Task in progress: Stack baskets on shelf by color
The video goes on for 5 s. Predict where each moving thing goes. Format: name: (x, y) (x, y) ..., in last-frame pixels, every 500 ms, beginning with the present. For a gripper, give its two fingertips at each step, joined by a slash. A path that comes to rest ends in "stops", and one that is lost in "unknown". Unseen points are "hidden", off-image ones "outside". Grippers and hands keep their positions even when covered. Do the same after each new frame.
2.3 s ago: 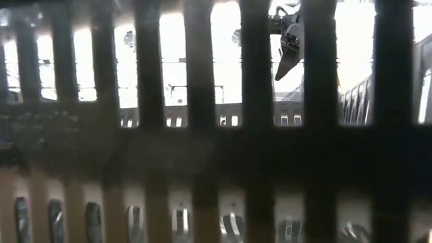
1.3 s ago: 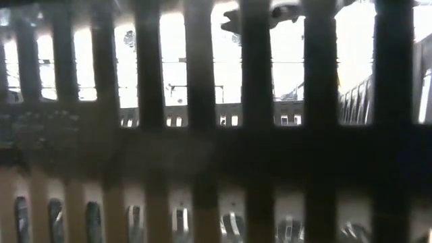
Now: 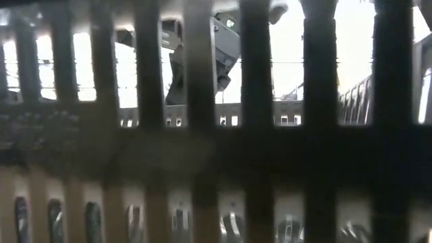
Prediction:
left gripper: (143, 51)/(140, 49) (142, 51)/(139, 49) (140, 54)/(138, 51) (138, 54)/(137, 51) stops
right gripper: (166, 103)/(171, 108) (208, 99)/(213, 96) outside (211, 58)/(214, 56) (213, 103)/(217, 101) (215, 104)/(220, 102) (217, 105)/(222, 104) (221, 86)/(223, 73) (225, 83)/(227, 73) (229, 93)/(234, 98) outside

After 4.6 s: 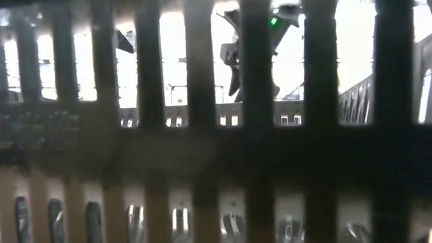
left gripper: (133, 53)/(134, 51) (136, 52)/(136, 49) (139, 51)/(138, 48) (142, 50)/(140, 47) (144, 63)/(142, 60) (146, 70)/(144, 67) (146, 68)/(144, 65) (146, 68)/(144, 64) (144, 66)/(142, 62) (140, 62)/(138, 58) (122, 68)/(124, 65)
right gripper: (229, 95)/(235, 103) outside outside outside outside outside outside (346, 98)/(352, 96) (339, 101)/(346, 100) outside (217, 84)/(219, 84)

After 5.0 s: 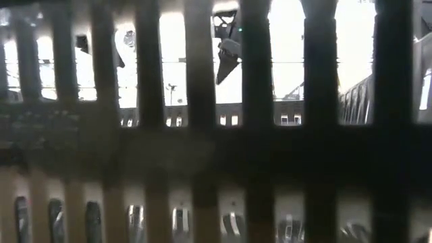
left gripper: (122, 68)/(124, 65) (117, 72)/(120, 69) (124, 66)/(127, 63) (111, 74)/(115, 69) (97, 83)/(102, 75) (84, 91)/(90, 80) outside outside outside outside outside
right gripper: (217, 84)/(219, 84) (225, 84)/(228, 85) (232, 87)/(234, 87) (233, 77)/(236, 77) (234, 67)/(237, 67) (235, 57)/(238, 57) (197, 51)/(200, 55) (168, 63)/(173, 67) (146, 85)/(153, 89) (124, 108)/(132, 111) (147, 81)/(164, 100)

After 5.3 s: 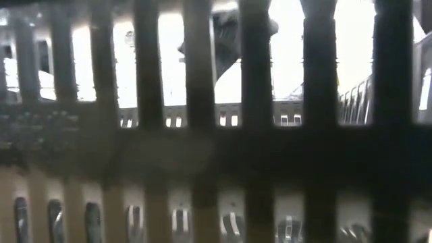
left gripper: (69, 81)/(70, 76) (76, 74)/(78, 71) (76, 74)/(79, 71) (76, 74)/(79, 71) (76, 74)/(79, 71) (76, 74)/(79, 70) (76, 74)/(80, 70) (74, 77)/(77, 73) (67, 86)/(71, 81) (89, 67)/(96, 63) (129, 56)/(132, 49)
right gripper: (178, 49)/(209, 88) outside (220, 59)/(223, 59) (225, 72)/(227, 73) (226, 74)/(229, 75) (220, 69)/(223, 58) (214, 78)/(217, 68) (211, 82)/(215, 82) (243, 40)/(247, 42) (328, 20)/(333, 20) outside

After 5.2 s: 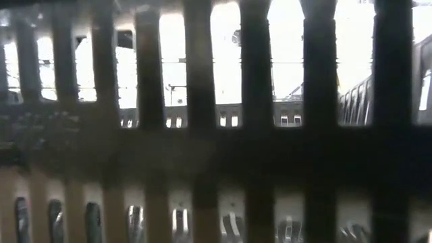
brown slotted plastic basket: hidden hidden hidden hidden hidden hidden (233, 115) (211, 81) (196, 56) (197, 63) (193, 63)
left gripper: (145, 51)/(147, 43) (154, 41)/(165, 26) (157, 54)/(169, 41) (168, 52)/(176, 36) (170, 48)/(178, 31) outside outside outside outside outside (177, 53)/(185, 37)
right gripper: outside outside outside outside outside (297, 101)/(311, 105) (268, 109)/(278, 112) (224, 90)/(229, 87) (208, 84)/(210, 78) (217, 100)/(217, 93) (212, 98)/(213, 91)

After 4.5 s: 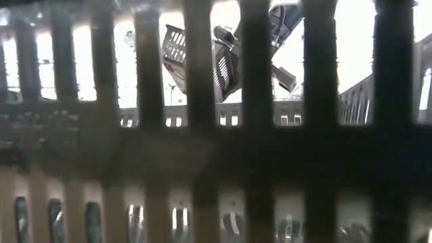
brown slotted plastic basket: (197, 63) (193, 63) (190, 58) (165, 36) (164, 63) (170, 103) (171, 113) (171, 116) hidden hidden hidden
left gripper: outside (177, 53)/(185, 37) (170, 51)/(187, 51) (160, 50)/(176, 37) (154, 71)/(166, 59) (148, 96)/(157, 92) (147, 103)/(155, 101) (146, 106)/(155, 103) (140, 93)/(158, 90) (138, 66)/(150, 61) (19, 66)/(39, 47)
right gripper: (217, 100)/(217, 93) (212, 98)/(213, 91) (204, 86)/(207, 75) (238, 39)/(240, 32) (258, 26)/(260, 23) (273, 24)/(275, 25) (275, 24)/(277, 26) (275, 25)/(277, 27) (275, 26)/(277, 27) (275, 24)/(277, 26) (277, 11)/(281, 8)

